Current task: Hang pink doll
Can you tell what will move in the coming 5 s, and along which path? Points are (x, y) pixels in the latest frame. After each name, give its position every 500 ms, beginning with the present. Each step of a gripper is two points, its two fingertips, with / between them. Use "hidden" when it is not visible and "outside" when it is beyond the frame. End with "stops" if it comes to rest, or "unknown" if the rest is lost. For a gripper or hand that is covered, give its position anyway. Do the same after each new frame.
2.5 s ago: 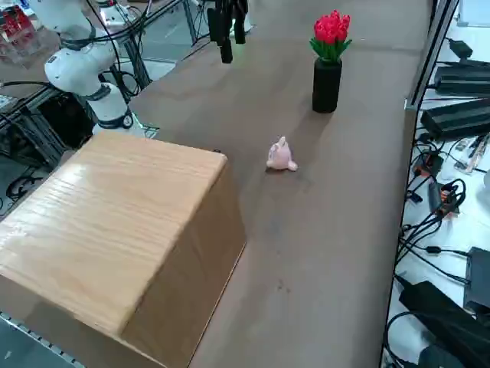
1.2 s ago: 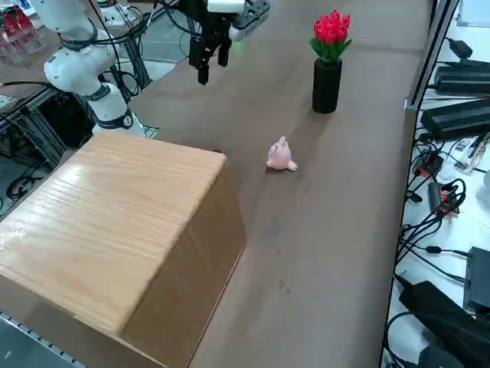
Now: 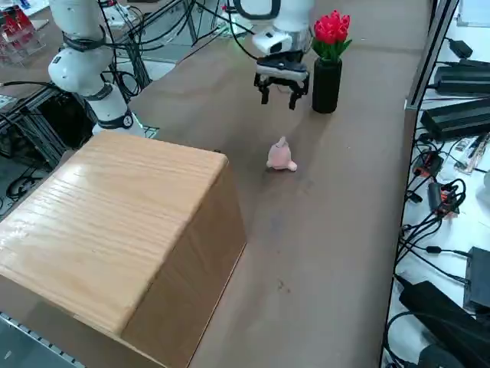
pink plush doll: (281, 156) (281, 156) (281, 156) (281, 156) (280, 157) (280, 151) (280, 142) (270, 139) (256, 136) (247, 151) (240, 156)
gripper: (264, 103)/(292, 108) (275, 127)/(300, 135) (273, 141)/(297, 149) (272, 142)/(295, 151) (278, 152)/(289, 157) (283, 152)/(285, 153) (282, 143)/(284, 144) (274, 123)/(276, 123) (257, 128)/(259, 129) (246, 144)/(248, 144) (239, 149)/(241, 150)

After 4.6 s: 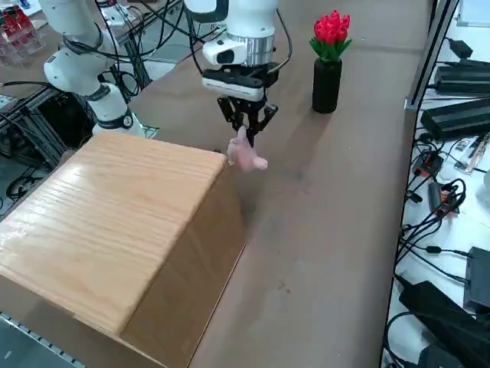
pink plush doll: (244, 154) (238, 157) (234, 161) (232, 165) (231, 168) (230, 171) (229, 175) stops
gripper: (244, 146)/(246, 146) (238, 150)/(240, 151) (234, 153)/(236, 153) (232, 158)/(234, 158) (233, 163)/(235, 163) (232, 165)/(236, 166) (229, 169)/(231, 169) (224, 165)/(239, 169) (217, 141)/(251, 148) (231, 94)/(267, 92) (238, 77)/(269, 67)

